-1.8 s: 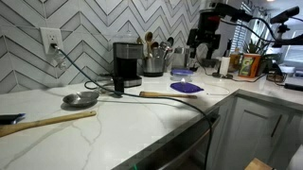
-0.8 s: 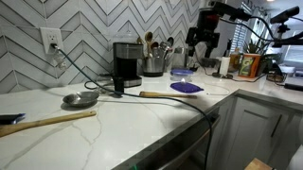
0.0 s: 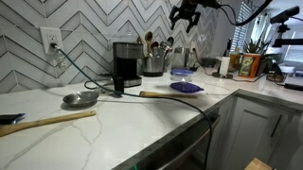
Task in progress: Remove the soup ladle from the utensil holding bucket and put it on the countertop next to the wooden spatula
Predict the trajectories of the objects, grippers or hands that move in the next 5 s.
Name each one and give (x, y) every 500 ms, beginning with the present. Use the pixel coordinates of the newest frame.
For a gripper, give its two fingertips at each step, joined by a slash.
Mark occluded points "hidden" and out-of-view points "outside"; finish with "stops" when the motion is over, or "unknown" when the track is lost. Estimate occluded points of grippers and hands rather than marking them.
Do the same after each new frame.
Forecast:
gripper: (187, 33)/(173, 31) (184, 39)/(171, 37) (180, 46)/(168, 45) (179, 46)/(168, 45) (179, 46)/(167, 44) (175, 48)/(164, 47) (174, 51)/(164, 50) (173, 54)/(163, 53) (169, 55)/(164, 55) (166, 54)/(166, 54) (166, 52)/(166, 52)

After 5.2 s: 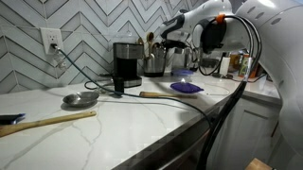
metal soup ladle: (164, 51) (165, 45) (167, 39) (171, 33) (174, 34) (175, 42) (174, 47) (174, 50) (173, 52) (172, 62) (171, 72)
gripper: (167, 50)/(166, 50) (166, 43)/(166, 43) (169, 33)/(168, 33) (175, 28)/(174, 28) (179, 29)/(179, 29) (180, 37)/(180, 37) (178, 42)/(178, 42) (178, 46)/(177, 46) (175, 48)/(174, 48) (170, 59)/(170, 60) (167, 68)/(166, 69)

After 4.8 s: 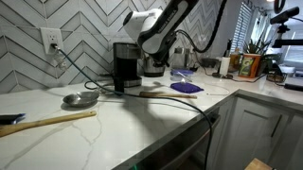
metal soup ladle: (171, 68) (170, 76) (170, 79) (170, 82) (169, 84) (169, 85) stops
gripper: (168, 65)/(168, 66) (165, 73)/(165, 73) (165, 76)/(165, 76) (165, 78)/(165, 79) (165, 80)/(165, 80) (165, 80)/(165, 81) (164, 82)/(164, 83) (163, 80)/(162, 86) (163, 73)/(158, 85) (166, 60)/(157, 69) (167, 52)/(158, 58)

